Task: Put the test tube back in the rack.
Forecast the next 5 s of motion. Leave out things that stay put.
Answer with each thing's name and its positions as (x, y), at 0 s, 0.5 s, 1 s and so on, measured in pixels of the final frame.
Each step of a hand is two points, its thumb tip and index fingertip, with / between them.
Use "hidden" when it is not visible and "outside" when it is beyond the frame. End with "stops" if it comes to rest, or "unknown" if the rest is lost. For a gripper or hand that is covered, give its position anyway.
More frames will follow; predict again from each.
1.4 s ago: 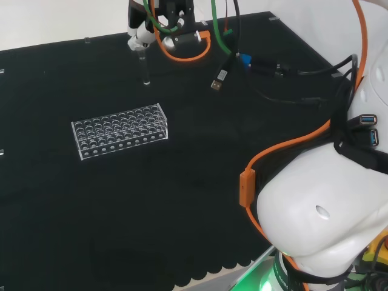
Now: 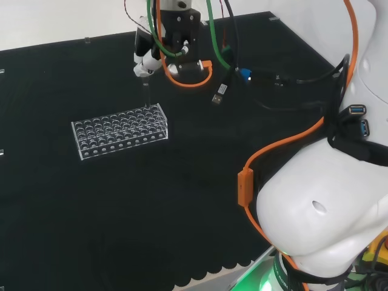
clear test tube: (147, 90) (149, 93) (147, 98) (147, 99) (149, 102) (150, 105) (150, 106) (149, 108) (149, 110) (149, 112) (149, 113)
five-fingered robot hand: (140, 73)/(144, 70) (143, 76)/(147, 72) (141, 81)/(145, 77) (141, 82)/(145, 78) (143, 84)/(147, 80) (145, 87)/(149, 84) (145, 89)/(149, 85) (143, 92)/(147, 88) (141, 94)/(145, 91) (140, 97)/(144, 93) (141, 99)/(144, 95)

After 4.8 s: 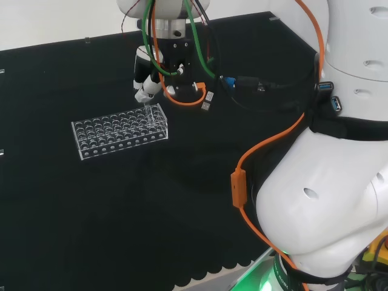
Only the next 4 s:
clear test tube: (149, 113) (149, 114) (150, 116) (149, 119) (148, 120) (147, 121) (145, 124) stops
five-fingered robot hand: (141, 98)/(144, 95) (141, 100)/(144, 96) (141, 102)/(144, 98) (142, 105)/(145, 101) (143, 105)/(146, 102) (142, 107)/(145, 103) (140, 110)/(143, 106) (138, 112)/(136, 99) (136, 115)/(125, 85)

